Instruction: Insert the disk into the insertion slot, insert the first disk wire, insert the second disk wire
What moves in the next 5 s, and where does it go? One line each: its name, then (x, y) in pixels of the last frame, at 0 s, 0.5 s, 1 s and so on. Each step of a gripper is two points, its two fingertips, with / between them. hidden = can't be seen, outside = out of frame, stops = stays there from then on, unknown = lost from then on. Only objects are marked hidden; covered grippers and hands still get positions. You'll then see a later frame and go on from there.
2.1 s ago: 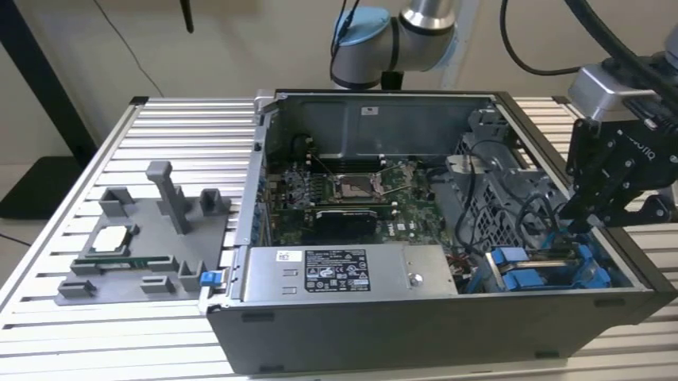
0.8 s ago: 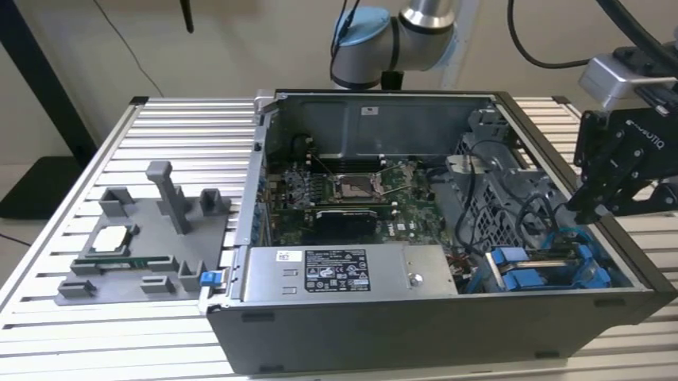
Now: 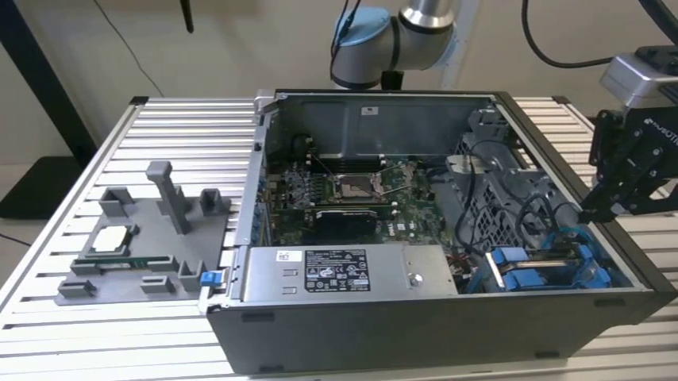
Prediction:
gripper: (581, 174)/(629, 233) (583, 174)/(632, 233) (584, 174)/(632, 233) (580, 174)/(628, 234) (578, 174)/(624, 233) (576, 173)/(621, 233) (577, 175)/(622, 236) (576, 176)/(621, 237) (576, 176)/(620, 237) (589, 211)/(589, 211) (589, 211)/(589, 211)

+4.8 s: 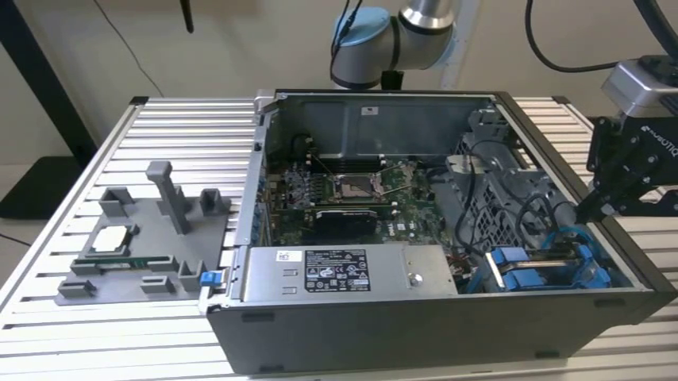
gripper: (589, 211)/(589, 211) (590, 208)/(590, 208) (585, 204)/(585, 204) (579, 200)/(579, 200) (569, 199)/(569, 199) (552, 201)/(552, 201) (541, 205)/(541, 205) (539, 212)/(539, 212) (541, 216)/(541, 216) (539, 223)/(539, 223) (541, 226)/(541, 226)

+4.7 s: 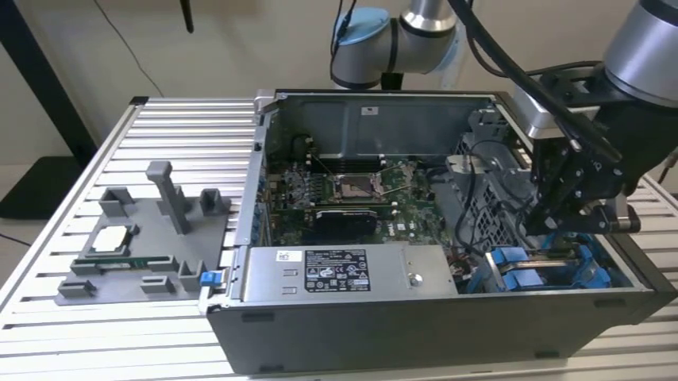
gripper: (539, 224)/(539, 224) (542, 227)/(542, 227) (547, 230)/(547, 230) (551, 233)/(551, 233) (550, 232)/(550, 232) (551, 233)/(551, 233) (551, 236)/(551, 236) stops

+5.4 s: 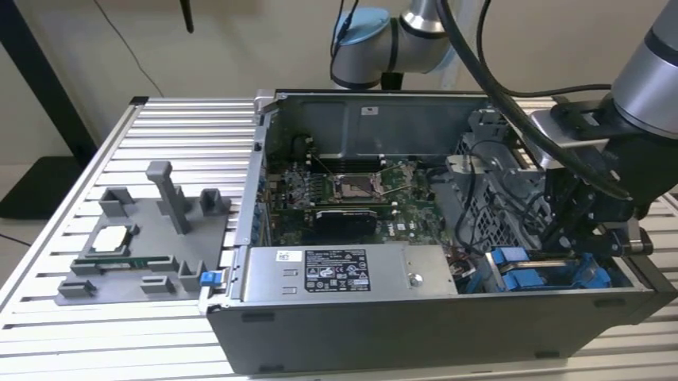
gripper: (554, 241)/(554, 241) (554, 242)/(554, 242) (553, 241)/(553, 241) (552, 241)/(552, 241) (552, 242)/(552, 242) (552, 243)/(552, 243) (551, 245)/(551, 245) (541, 205)/(578, 270) (548, 194)/(588, 259) (554, 185)/(596, 251) (558, 178)/(602, 244)

